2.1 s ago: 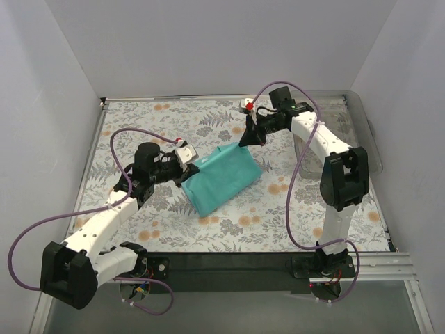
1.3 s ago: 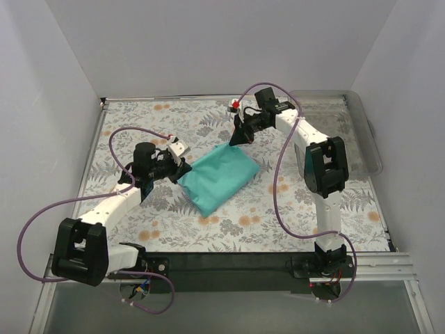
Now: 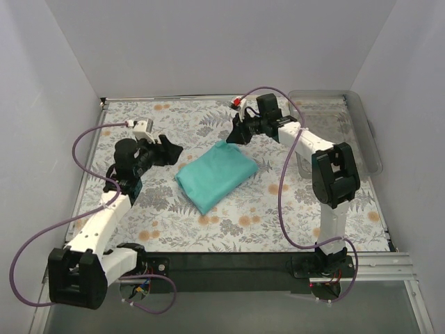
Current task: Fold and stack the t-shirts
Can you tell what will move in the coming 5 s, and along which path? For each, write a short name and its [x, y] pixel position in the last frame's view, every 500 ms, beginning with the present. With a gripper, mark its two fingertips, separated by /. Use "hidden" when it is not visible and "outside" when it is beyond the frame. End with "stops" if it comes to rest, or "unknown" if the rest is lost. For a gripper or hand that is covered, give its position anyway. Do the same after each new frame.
robot's left gripper: [168, 147]/[182, 147] [177, 185]/[185, 178] [178, 185]/[185, 174] [181, 182]/[185, 174] [179, 179]/[181, 176] [176, 177]/[180, 169] [165, 162]/[173, 153] [188, 177]/[194, 171] [200, 187]/[206, 181] [199, 193]/[205, 187] [192, 168]/[200, 164]
robot's right gripper: [225, 142]/[227, 140] [229, 167]/[230, 165] [230, 167]/[231, 165] [231, 167]/[232, 165] [240, 173]/[241, 171] [242, 175]/[243, 174] [242, 175]/[243, 174] [227, 136]/[228, 134] [221, 145]/[222, 145] [228, 142]/[229, 142] [231, 131]/[233, 129]

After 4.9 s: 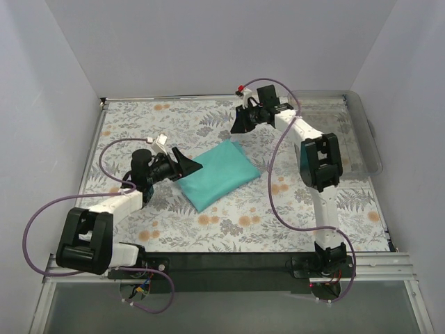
teal t-shirt: [218, 175] [218, 175] [218, 174] [216, 173] [219, 172] [216, 165] [192, 152] [156, 138] [149, 135] stops
robot's left gripper: [193, 169]/[202, 165] [188, 173]/[196, 167] [187, 172]/[195, 165] [179, 142]/[191, 138] [184, 198]/[195, 187] [196, 191]/[205, 182] [173, 164]/[175, 163] [126, 149]/[128, 149] [109, 140]/[129, 135] [163, 132]/[178, 128] [170, 129]/[183, 126]
robot's right gripper: [231, 132]/[233, 130] [236, 166]/[237, 164] [242, 179]/[243, 177] [245, 161]/[247, 153] [261, 174]/[267, 162] [263, 170]/[270, 157] [266, 168]/[273, 156] [265, 169]/[272, 157] [265, 169]/[271, 158] stops

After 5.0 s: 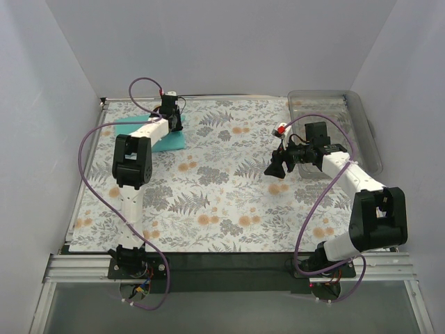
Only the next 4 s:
teal t-shirt: [149, 134] [141, 136] [126, 140] stops
robot's left gripper: [172, 129]/[178, 128] [161, 136]/[163, 137] [152, 134]/[162, 135] [156, 128]/[167, 129] [157, 130]/[161, 130] [156, 127]/[169, 127] [158, 126]/[175, 125] [156, 153]/[175, 149] [146, 160]/[168, 154]
robot's right gripper: [264, 172]/[271, 160] [264, 172]/[271, 160] [265, 171]/[271, 160] [265, 171]/[271, 160] [265, 171]/[271, 160] [265, 171]/[271, 160] [265, 171]/[271, 160] [273, 167]/[282, 154] [296, 159]/[316, 147]

